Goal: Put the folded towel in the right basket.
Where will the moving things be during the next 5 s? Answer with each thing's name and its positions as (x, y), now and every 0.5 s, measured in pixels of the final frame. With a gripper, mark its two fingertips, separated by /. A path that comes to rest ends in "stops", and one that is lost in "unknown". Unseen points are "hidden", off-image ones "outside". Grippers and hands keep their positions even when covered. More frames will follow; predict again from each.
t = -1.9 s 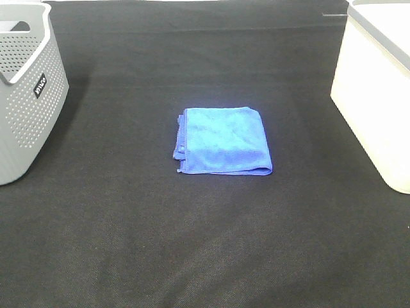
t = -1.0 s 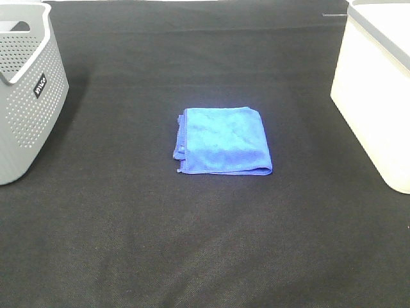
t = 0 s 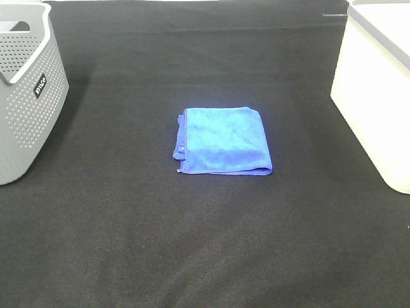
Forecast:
folded blue towel: (224, 141) (224, 141) (224, 141) (224, 141) (224, 141) (224, 141) (224, 141) (224, 141) (224, 141) (223, 141) (209, 143)
black robot gripper: outside outside outside outside outside (316, 50)/(379, 80) (283, 71)/(336, 95) (263, 110)/(307, 128) (261, 127)/(302, 144) (238, 127)/(279, 143) (198, 131)/(237, 143)

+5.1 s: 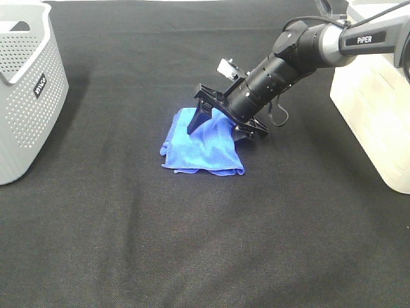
folded blue towel: (203, 143) (196, 144) (219, 91) (256, 9) hidden hidden hidden hidden hidden hidden hidden
black robot gripper: (189, 133)/(227, 144) (201, 147)/(209, 148) (197, 130)/(202, 132) outside outside outside outside outside outside outside outside

